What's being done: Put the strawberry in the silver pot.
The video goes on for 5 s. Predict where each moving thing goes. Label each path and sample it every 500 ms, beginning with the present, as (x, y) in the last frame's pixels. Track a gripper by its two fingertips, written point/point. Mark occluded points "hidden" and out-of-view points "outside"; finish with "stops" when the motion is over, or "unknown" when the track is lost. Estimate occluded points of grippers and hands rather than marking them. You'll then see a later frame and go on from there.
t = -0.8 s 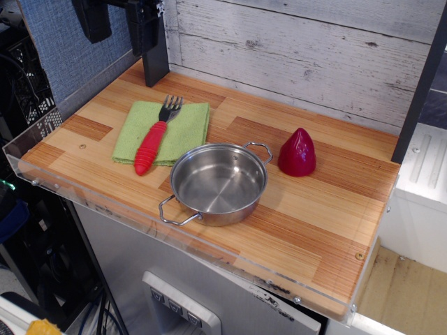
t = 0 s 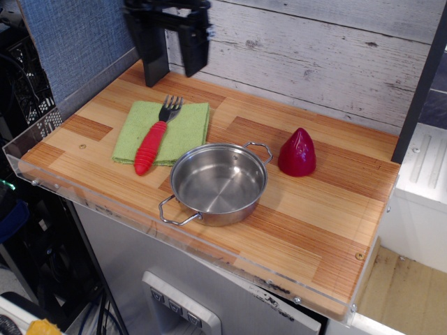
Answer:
dark red toy strawberry: (297, 154) (297, 154) (298, 155) (302, 155) (305, 156) (305, 155) (305, 153) (304, 151) (302, 150) (284, 136) (249, 82)
black robot gripper: (154, 60)/(196, 72) (221, 79)/(263, 97) (264, 102)/(305, 124) (273, 132)/(313, 154) (281, 163)/(320, 184) (280, 151)/(319, 172) (280, 139)/(318, 160) (281, 137)/(316, 156) (282, 142)/(313, 157) (264, 131)/(296, 143) (224, 82)/(258, 89)

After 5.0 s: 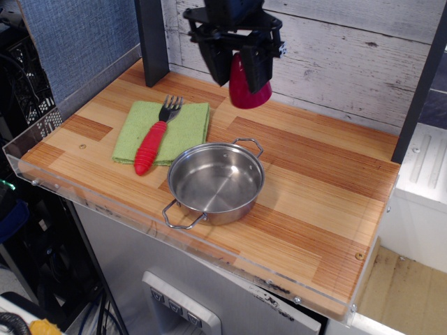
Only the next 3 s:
dark red toy strawberry: (249, 82) (220, 143) (217, 172) (212, 185) (208, 185) stops
black robot gripper: (224, 82)/(258, 89) (196, 139)/(230, 151) (196, 167)/(228, 181) (188, 155)/(225, 169) (175, 115)/(219, 131) (158, 82)/(206, 96) (151, 62)/(198, 75)

